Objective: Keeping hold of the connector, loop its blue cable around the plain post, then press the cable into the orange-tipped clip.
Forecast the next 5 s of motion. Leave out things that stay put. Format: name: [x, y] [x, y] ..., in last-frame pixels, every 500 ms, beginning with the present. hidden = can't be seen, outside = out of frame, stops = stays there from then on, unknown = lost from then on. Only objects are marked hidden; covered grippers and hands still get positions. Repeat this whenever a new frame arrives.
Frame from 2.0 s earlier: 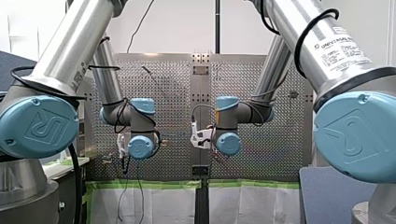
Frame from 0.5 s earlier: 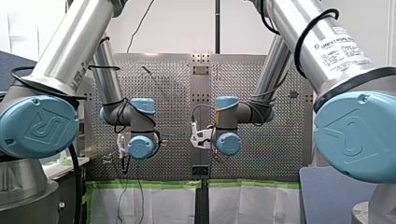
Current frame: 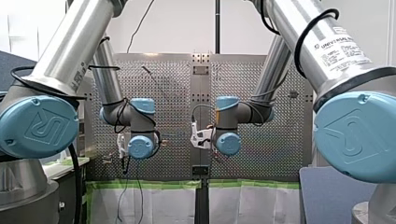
blue cable with connector: [150, 160] [150, 160] [149, 165] [148, 170] [148, 170] [148, 164] [148, 157] [148, 144] [146, 131] [141, 113] [136, 103]
robot's left gripper: [156, 137] [156, 137] [153, 148] [152, 151] [152, 151] [152, 149] [154, 134] [153, 110] [148, 87] [142, 58] [133, 26]
robot's right gripper: [212, 132] [212, 132] [211, 147] [213, 162] [213, 162] [211, 159] [205, 134] [203, 104] [202, 75] [205, 42] [205, 39]

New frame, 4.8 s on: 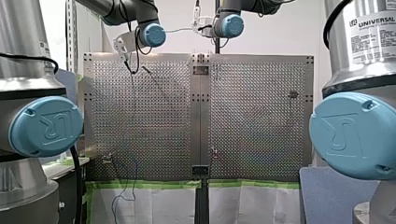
blue cable with connector: [139, 104] [130, 101] [128, 104] [126, 106] [124, 110] [127, 115] [130, 120] [133, 121] [136, 124] [138, 125] [140, 126]
robot's left gripper: [138, 38] [132, 26] [131, 35] [125, 48] [123, 72] [134, 86] stops
robot's right gripper: [206, 30] [204, 45] [205, 46] [201, 59] [201, 63] [199, 78] [197, 100] [198, 109] [200, 136] [205, 158] [212, 176]

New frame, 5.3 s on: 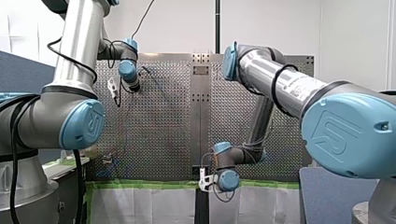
blue cable with connector: [142, 126] [145, 126] [146, 125] [147, 123] stops
robot's left gripper: [136, 88] [136, 88] [136, 88] [136, 88] [135, 88] [136, 88] [136, 88] [136, 90] [136, 90] [132, 92] [128, 100]
robot's right gripper: [219, 185] [226, 200] [234, 193] [236, 177] [236, 162] [240, 144] [240, 141] [240, 149] [239, 151] [238, 162] [238, 162]

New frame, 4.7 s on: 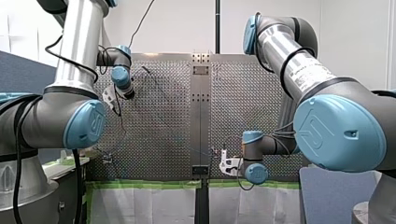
robot's left gripper: [130, 95] [127, 100] [124, 99] [128, 94] [131, 88] [130, 71] [134, 41] [143, 40] [151, 46] [146, 51] [137, 52]

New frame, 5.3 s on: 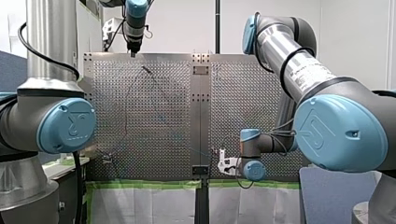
robot's left gripper: [134, 51] [136, 51] [151, 59] [160, 73] [162, 86] [158, 94] [152, 93] [153, 98] [155, 110] [160, 121] [167, 132]

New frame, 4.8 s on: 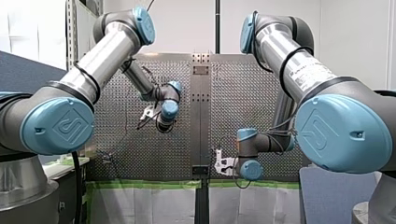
robot's left gripper: [164, 128] [171, 141] [178, 154] [187, 169] [194, 171] [200, 164] [207, 159] [206, 160] [201, 162] [200, 156] [203, 150]

